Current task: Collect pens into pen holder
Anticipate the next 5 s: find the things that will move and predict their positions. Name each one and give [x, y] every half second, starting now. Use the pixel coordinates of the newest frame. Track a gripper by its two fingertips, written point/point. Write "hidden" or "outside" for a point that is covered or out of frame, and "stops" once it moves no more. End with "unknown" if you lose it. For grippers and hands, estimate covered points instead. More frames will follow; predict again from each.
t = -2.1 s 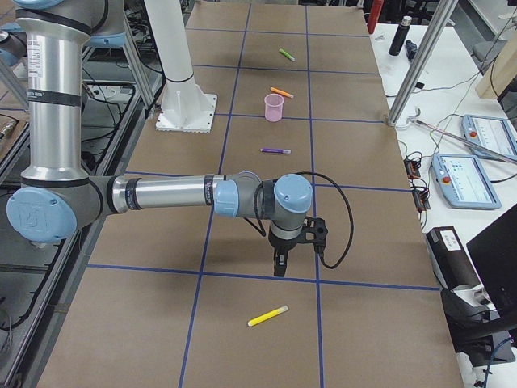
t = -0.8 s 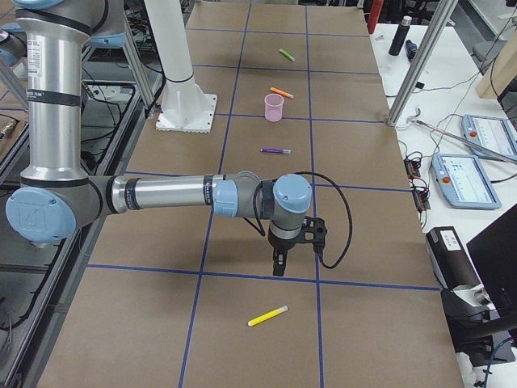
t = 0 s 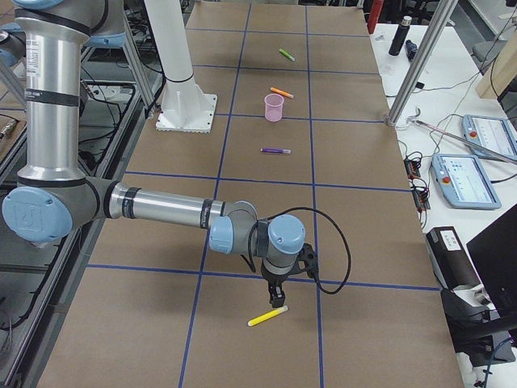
robot's right gripper: [267, 272]/[273, 301] [262, 302]/[271, 330] [265, 300]/[275, 327] [267, 296]/[275, 322] [268, 296]/[276, 319] [270, 296]/[278, 319] [273, 297]/[281, 317] [274, 298]/[280, 317] [273, 301]/[278, 316] [272, 303]/[276, 316] [271, 305]/[274, 316]

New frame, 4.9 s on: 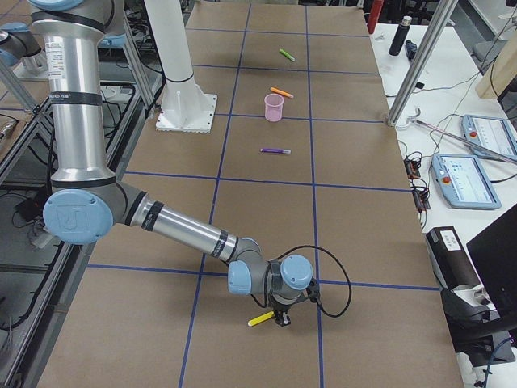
yellow pen: [267, 316] [267, 315] [278, 289] [297, 247] [308, 201] [305, 149] [302, 98] [293, 88] [286, 90] [282, 95] hidden
robot's left gripper: outside outside outside outside outside outside/[291, 3] [302, 5]/[298, 9] [306, 10]/[301, 14] [306, 21]/[301, 25] [301, 38]/[296, 43] [290, 59]/[283, 64]
robot's right gripper: [271, 305]/[275, 316] [270, 309]/[272, 316] [277, 305]/[278, 310] [302, 261]/[302, 266] [316, 191]/[316, 195] [321, 126]/[321, 130] [309, 90]/[308, 94] [292, 83]/[293, 86] [291, 89]/[291, 92] [284, 93]/[284, 95] [282, 83]/[283, 94]

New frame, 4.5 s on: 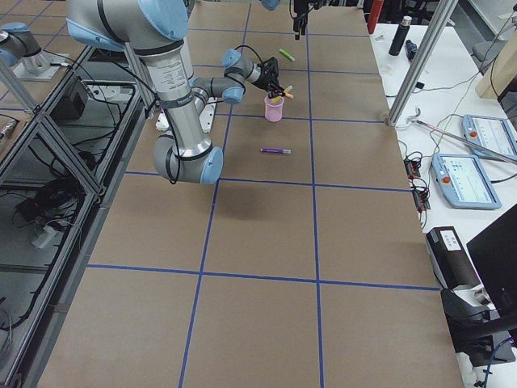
orange pen: [282, 93] [282, 93] [282, 93] hidden hidden hidden hidden [288, 74] hidden hidden hidden
robot's left gripper: [301, 38]/[296, 43] [290, 58]/[283, 64] [290, 78]/[282, 85] [288, 89]/[281, 96] [286, 93]/[280, 99] [283, 96]/[281, 98] [285, 91]/[283, 93] [289, 77]/[287, 79] [285, 82]/[283, 84] [283, 91]/[281, 93] [284, 93]/[282, 95]
robot's right gripper: [284, 93]/[284, 95] [282, 83]/[283, 94] [285, 89]/[286, 107] [296, 121]/[293, 141] [295, 136]/[292, 158] [296, 138]/[293, 159] [298, 139]/[294, 160] [300, 143]/[296, 164] [304, 144]/[300, 165] [306, 144]/[301, 165] [295, 136]/[291, 155]

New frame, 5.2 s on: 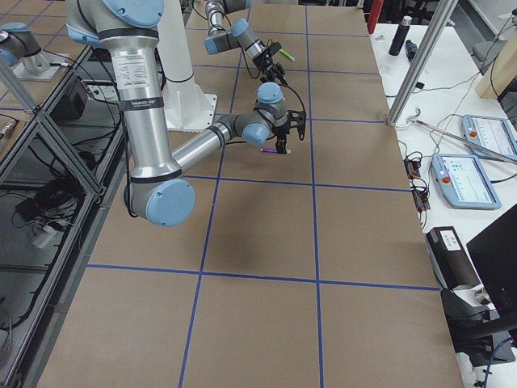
purple pen: [275, 150] [275, 150] [275, 150] [275, 150] [275, 150] [275, 150] [276, 148] [277, 145] [280, 130] [284, 109] [285, 97]
robot's left gripper: [286, 88]/[280, 94] [292, 75]/[285, 81] [292, 69]/[287, 73] [292, 68]/[286, 72] [291, 67]/[285, 71] [290, 66]/[285, 71] [290, 66]/[285, 70] [290, 66]/[285, 70] [289, 62]/[284, 66] [288, 53]/[283, 58] [293, 49]/[288, 55]
robot's right gripper: [287, 135]/[285, 153] [280, 137]/[278, 152] [279, 143]/[277, 154] [280, 148]/[279, 153] [281, 147]/[281, 152] [280, 150]/[280, 152] [280, 150]/[280, 152] [281, 147]/[281, 149] [288, 131]/[287, 134] [294, 105]/[294, 108] [289, 90]/[288, 92]

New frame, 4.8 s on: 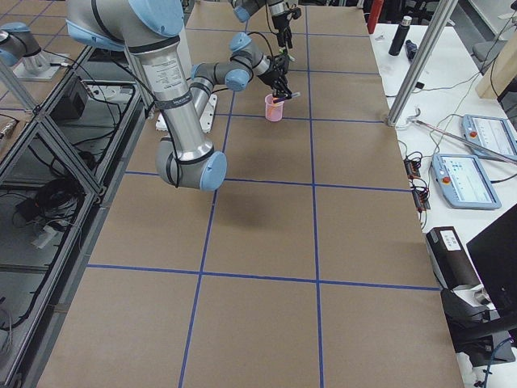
purple pen: [286, 98] [285, 95] [283, 93] [280, 97] [277, 104] stops
robot's left gripper: [290, 51]/[285, 56] [296, 49]/[291, 56] [298, 49]/[293, 56] [299, 47]/[293, 55] [300, 43]/[292, 52] [298, 44]/[287, 51] [296, 53]/[286, 58] [293, 57]/[287, 59] stops
robot's right gripper: [291, 96]/[290, 99] [289, 85]/[288, 88] [288, 89]/[288, 91] [284, 91]/[283, 94] [284, 84]/[283, 95] [290, 89]/[288, 101] [295, 100]/[292, 117] [296, 105]/[293, 122] stops

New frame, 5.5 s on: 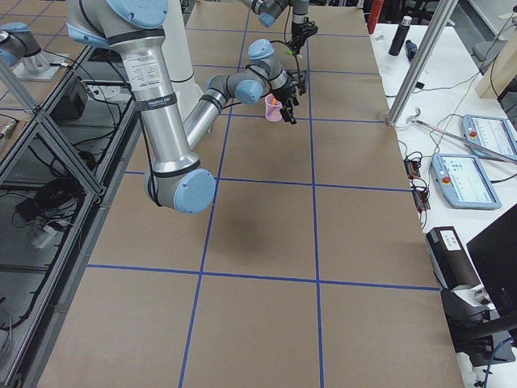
green pen: [292, 54] [290, 61] [288, 68] [287, 72] hidden hidden hidden hidden hidden [275, 108] [275, 108]
robot's left gripper: [295, 58]/[294, 59] [297, 65]/[295, 66] [295, 70]/[293, 72] [284, 75]/[282, 77] [278, 85]/[276, 87] [280, 90]/[278, 92] [282, 87]/[275, 93] [286, 69]/[278, 76] [290, 37]/[284, 42] [293, 8]/[288, 14] outside/[290, 4]
robot's right gripper: [297, 107]/[295, 124] [296, 113]/[294, 130] [297, 119]/[295, 136] [298, 121]/[296, 137] [299, 122]/[297, 138] [299, 123]/[297, 139] [299, 123]/[298, 139] [303, 139]/[304, 155] [309, 179]/[312, 201] [303, 225]/[309, 252] [290, 239]/[295, 267]

